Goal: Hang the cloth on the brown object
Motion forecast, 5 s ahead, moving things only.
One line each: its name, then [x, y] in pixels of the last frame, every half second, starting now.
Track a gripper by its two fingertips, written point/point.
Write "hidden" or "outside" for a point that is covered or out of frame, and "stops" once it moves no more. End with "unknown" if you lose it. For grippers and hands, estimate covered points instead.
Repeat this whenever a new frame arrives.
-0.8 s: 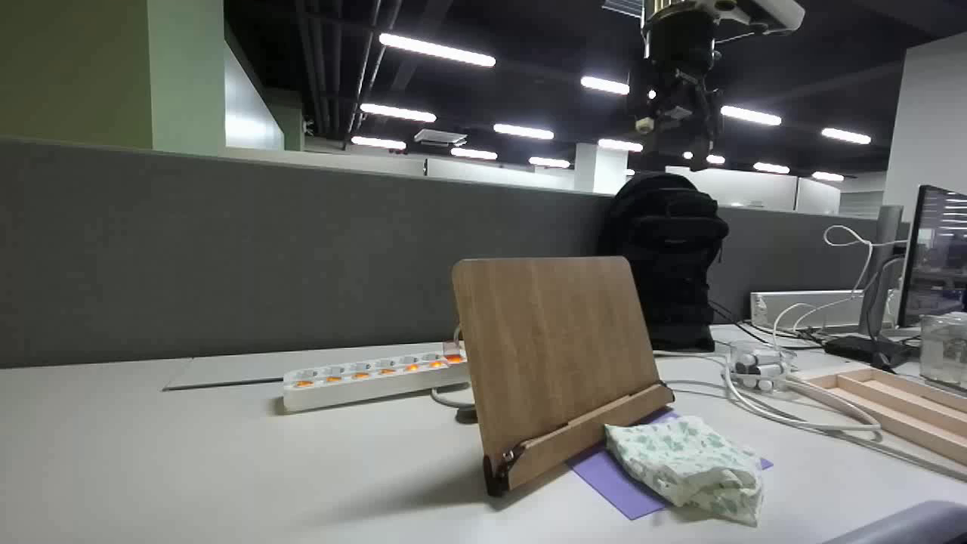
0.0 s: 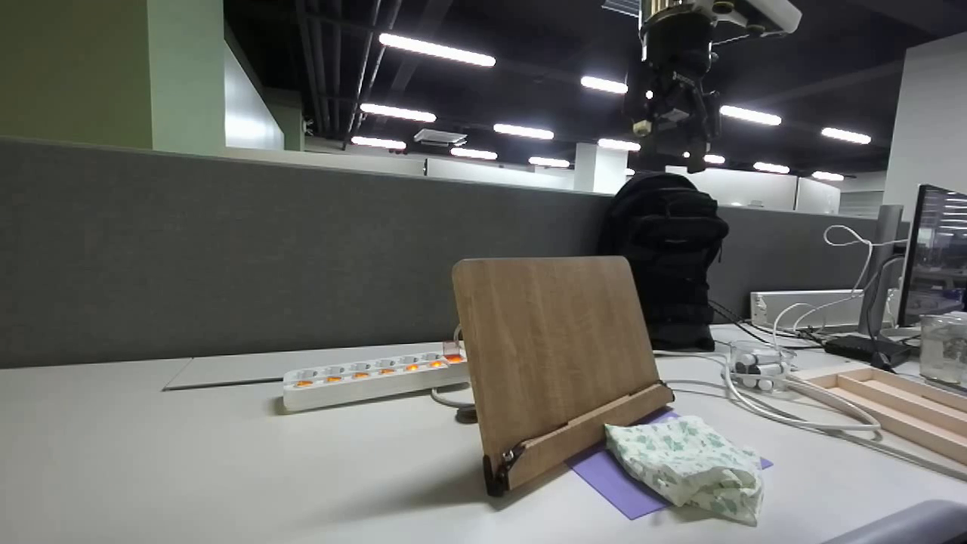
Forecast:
white cloth with green pattern: [689, 465] [689, 465] [689, 465] [689, 465] [689, 465] [689, 465] [689, 465] [689, 465] [689, 468] [686, 466] [643, 436]
gripper: [693, 172]/[649, 159] [667, 218]/[631, 222] [680, 294]/[647, 306] [676, 306]/[645, 320] [653, 346]/[631, 372] [671, 388]/[657, 424] [706, 430]/[699, 475] [710, 453]/[701, 494] [693, 461]/[687, 479] [669, 460]/[669, 461] [590, 367]/[589, 367]

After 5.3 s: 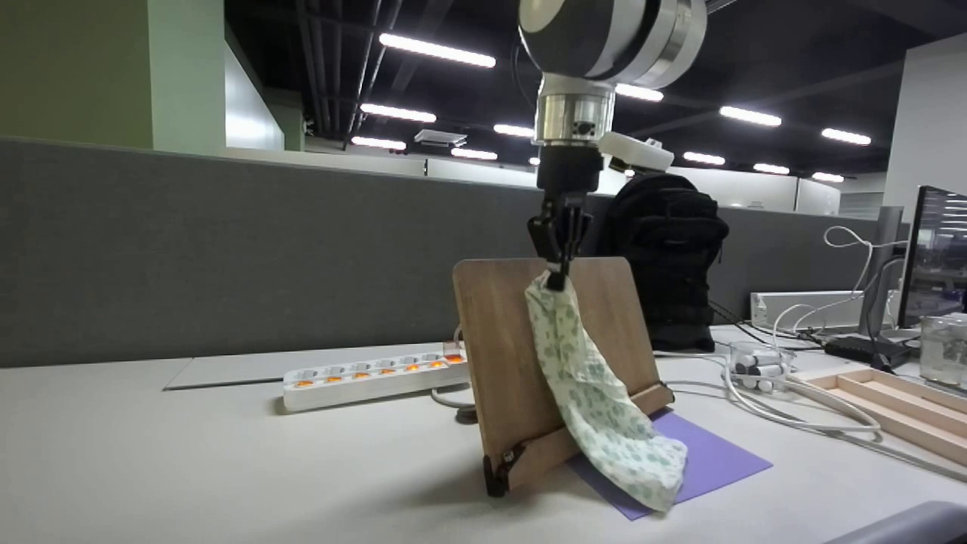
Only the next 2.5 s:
white cloth with green pattern: [601, 406] [561, 355] [539, 305] stops
gripper: [557, 288]/[556, 289] [523, 229]/[522, 229] [498, 197]/[496, 197] [492, 191]/[489, 191] [505, 192]/[476, 187] [532, 191]/[483, 187]

